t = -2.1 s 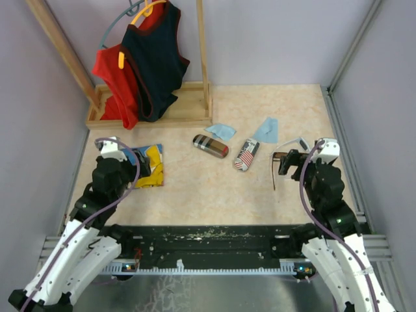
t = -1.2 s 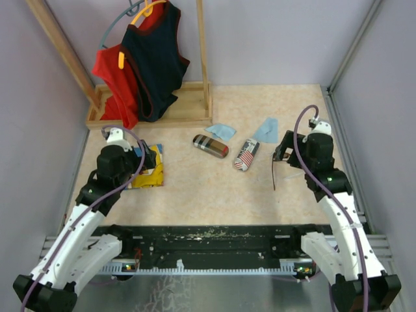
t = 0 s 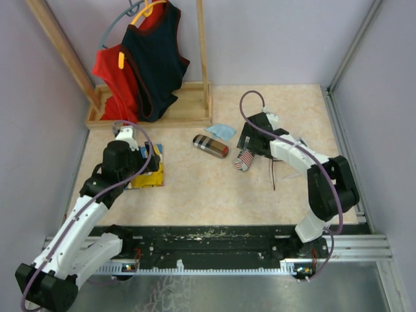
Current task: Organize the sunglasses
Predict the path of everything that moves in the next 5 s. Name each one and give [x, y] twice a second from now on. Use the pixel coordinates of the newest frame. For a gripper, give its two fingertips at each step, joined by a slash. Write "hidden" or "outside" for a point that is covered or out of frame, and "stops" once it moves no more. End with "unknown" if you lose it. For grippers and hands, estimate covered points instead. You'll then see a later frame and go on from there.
flag-print glasses case: [246, 155] [246, 155] [243, 157] [235, 166] [226, 174] [221, 165] [218, 157] [215, 157] [212, 161] [208, 165] [208, 165]
robot's left gripper: [136, 159]/[158, 157] [138, 160]/[160, 158] [138, 159]/[159, 158] [136, 158]/[158, 157] [137, 157]/[158, 156] [158, 150]/[172, 153] [176, 147]/[182, 164] [192, 149]/[193, 173] [204, 149]/[203, 176] [209, 152]/[207, 177] [211, 153]/[210, 171]
robot's right gripper: [242, 147]/[263, 154] [238, 151]/[256, 155] [240, 153]/[253, 155] [231, 168]/[243, 165] [220, 179]/[228, 173] [217, 165]/[225, 158] [215, 160]/[220, 149] [215, 165]/[217, 149] [211, 171]/[212, 154] [209, 173]/[209, 156] [208, 174]/[209, 156]

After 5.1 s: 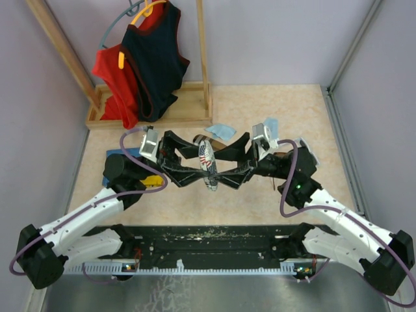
flag-print glasses case: [208, 165] [207, 159] [209, 148] [210, 148] [211, 152] hidden [213, 170] [212, 175] [210, 182] [209, 185] [208, 185]
robot's left gripper: [211, 153]/[210, 171] [206, 146]/[209, 163] [200, 138]/[209, 150] [196, 134]/[208, 152] [152, 130]/[174, 139] [124, 138]/[150, 143] [123, 140]/[149, 145] [124, 141]/[150, 146] [125, 141]/[150, 146] [134, 147]/[158, 149] [140, 108]/[167, 106]
robot's right gripper: [208, 174]/[209, 156] [208, 164]/[212, 149] [211, 152]/[220, 143] [216, 148]/[227, 140] [223, 152]/[236, 143] [212, 176]/[215, 163] [209, 175]/[209, 163] [208, 180]/[208, 168] [206, 191]/[207, 172] [192, 200]/[202, 177] [205, 185]/[220, 166]

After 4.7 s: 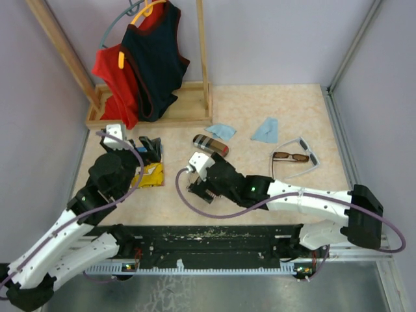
flag-print glasses case: [208, 185] [208, 185] [208, 185] [208, 185] [208, 185] [208, 185] [208, 185] [208, 185] [209, 185] [210, 182] [212, 170]
robot's left gripper: [134, 140]/[159, 139] [148, 97]/[174, 94] [136, 114]/[162, 113] [127, 136]/[153, 138] [128, 142]/[154, 144] [130, 145]/[155, 147] [146, 154]/[169, 158] [150, 155]/[172, 159] stops
robot's right gripper: [200, 188]/[214, 168] [212, 185]/[228, 167] [216, 184]/[227, 168] [207, 177]/[212, 167] [210, 179]/[212, 173] [209, 176]/[213, 167] [223, 174]/[235, 170] [224, 183]/[233, 182] [229, 184]/[231, 184] [230, 179]/[230, 179] [234, 166]/[234, 166]

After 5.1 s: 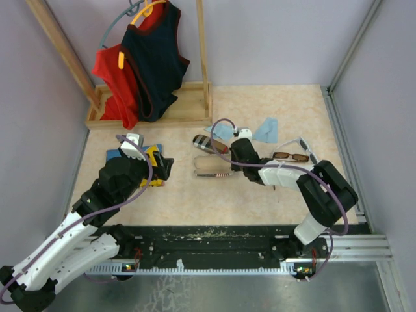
flag-print glasses case: [213, 166] [213, 159] stops
light blue cleaning cloth: [266, 131] [266, 131] [266, 131] [266, 131] [266, 131] [266, 132] [266, 132] [266, 133] hidden hidden [244, 192]
robot's left gripper: [150, 155]/[172, 159] [150, 155]/[172, 158] [152, 151]/[174, 154] [161, 144]/[182, 149] [161, 144]/[182, 149] [161, 144]/[182, 150] [160, 144]/[181, 149] [158, 143]/[179, 148] [154, 144]/[176, 148] [153, 152]/[174, 155] [159, 149]/[180, 150]
robot's right gripper: [234, 161]/[234, 161] [231, 154]/[235, 154] [236, 144]/[247, 144] [262, 131]/[272, 134] [260, 131]/[270, 134] [255, 134]/[264, 136] [250, 137]/[258, 137] [253, 137]/[255, 137] [250, 165]/[251, 165] [242, 196]/[243, 195] [228, 196]/[235, 194]

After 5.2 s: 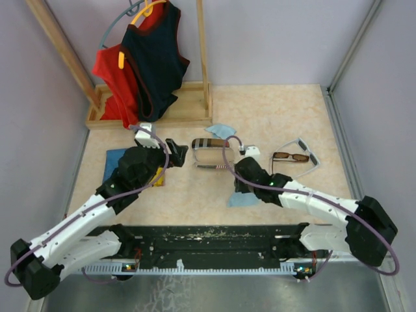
light blue cleaning cloth: [244, 192] [244, 192] [244, 192] [244, 192] [241, 193] [225, 200] [216, 202] stops
robot's left gripper: [167, 145]/[187, 147] [210, 167]/[226, 175] [226, 190]/[239, 198] [223, 198]/[234, 205] [229, 203]/[229, 203] [208, 208]/[208, 208] [189, 205]/[198, 209] [212, 194]/[220, 199] [220, 199]/[225, 202] stops
robot's right gripper: [236, 183]/[242, 182] [257, 186]/[262, 187] [258, 184]/[262, 185] [258, 185]/[263, 186] [258, 185]/[263, 186] [252, 188]/[257, 189] [246, 188]/[250, 188] stops

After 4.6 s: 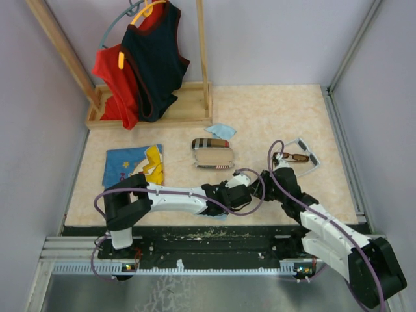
robot's left gripper: [221, 199]/[225, 203] [221, 198]/[225, 202] [220, 197]/[225, 201] [220, 197]/[224, 200] [220, 198]/[220, 198] [219, 199]/[219, 199] [219, 199]/[219, 199] [220, 199]/[220, 199] [219, 199]/[219, 199] [218, 196]/[218, 196] [219, 195]/[219, 195]
robot's right gripper: [247, 188]/[251, 189] [247, 189]/[251, 190] [246, 189]/[250, 191] [246, 190]/[250, 191] [246, 190]/[250, 191] [236, 188]/[241, 190] [228, 190]/[232, 192] [223, 188]/[227, 191] [224, 191]/[224, 191] [226, 191]/[226, 191] [227, 190]/[228, 190]

